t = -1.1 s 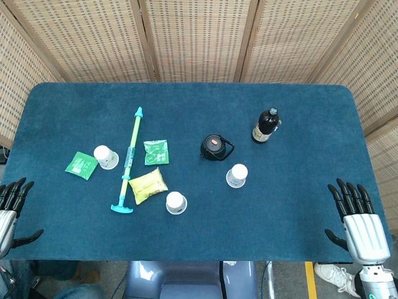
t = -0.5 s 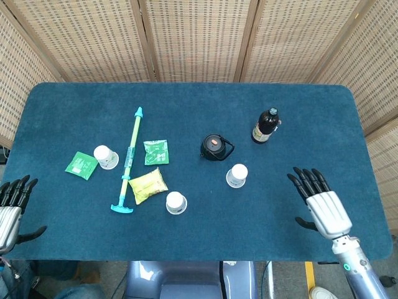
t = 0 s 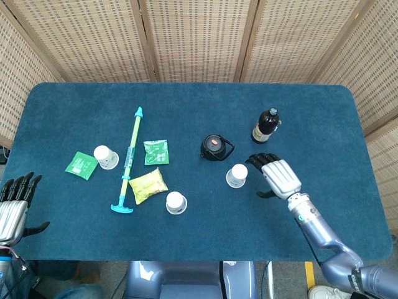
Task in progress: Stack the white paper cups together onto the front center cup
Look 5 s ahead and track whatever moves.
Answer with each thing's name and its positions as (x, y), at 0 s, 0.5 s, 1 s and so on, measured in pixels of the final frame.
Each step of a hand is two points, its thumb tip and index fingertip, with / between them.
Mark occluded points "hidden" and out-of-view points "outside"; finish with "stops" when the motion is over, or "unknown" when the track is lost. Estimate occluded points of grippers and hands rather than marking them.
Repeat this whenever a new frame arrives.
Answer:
white paper cup: (237, 176) (237, 176) (236, 175) (221, 182) (188, 196) (176, 198) (176, 202) stops
left robot hand: (49, 222)/(42, 176) (50, 222)/(42, 176) (49, 222)/(41, 175) (49, 221)/(41, 174) (48, 221)/(41, 175) (48, 222)/(40, 175) (49, 218)/(42, 172) (54, 201)/(51, 155) (84, 176)/(92, 133) (105, 167)/(114, 134) (103, 166)/(109, 140)
right robot hand: (257, 193)/(246, 161) (244, 186)/(237, 160) (240, 181)/(235, 163) (228, 188)/(221, 168) (196, 202)/(184, 184) (184, 205)/(170, 183) (203, 208)/(178, 169) (267, 184)/(250, 146) (305, 211)/(301, 169) (321, 219)/(322, 176) (324, 217)/(328, 174)

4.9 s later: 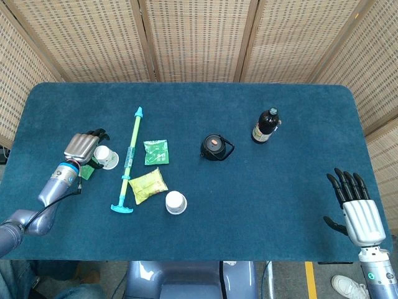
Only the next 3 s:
white paper cup: (106, 157) (106, 158) (125, 158) (158, 179) (178, 199) (177, 198) (174, 199)
left robot hand: (103, 166)/(109, 138) (104, 164)/(106, 146) (118, 166)/(125, 145) (149, 187)/(161, 167) (170, 206)/(186, 189) (169, 205)/(184, 188) (162, 206)/(185, 182)
right robot hand: (324, 217)/(327, 174) (325, 217)/(330, 173) (327, 216)/(333, 173) (330, 215)/(338, 171) (334, 214)/(344, 170) stops

